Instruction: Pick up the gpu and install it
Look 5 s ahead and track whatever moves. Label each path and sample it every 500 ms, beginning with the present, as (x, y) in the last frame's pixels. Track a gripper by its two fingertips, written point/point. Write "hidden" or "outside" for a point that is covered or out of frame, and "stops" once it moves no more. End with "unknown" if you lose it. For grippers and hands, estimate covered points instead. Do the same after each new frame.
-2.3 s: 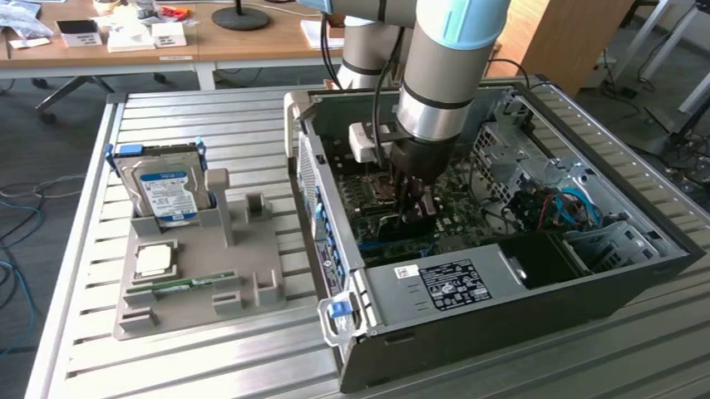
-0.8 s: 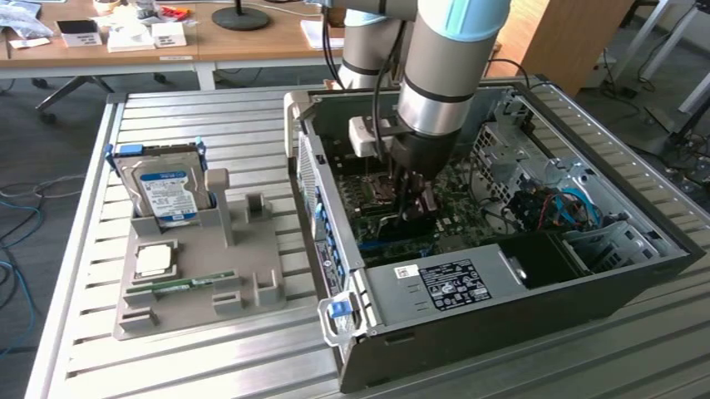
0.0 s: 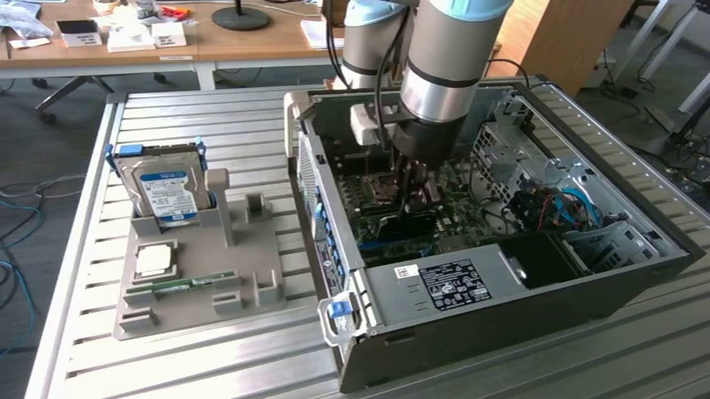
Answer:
gripper: (400, 205)/(405, 218) (401, 203)/(406, 216) (402, 200)/(407, 213) (402, 199)/(407, 211) (403, 194)/(409, 207) (405, 188)/(411, 201) (406, 186)/(411, 199) (406, 186)/(411, 199) (406, 186)/(411, 199) (407, 189)/(410, 196) (408, 192)/(409, 193)

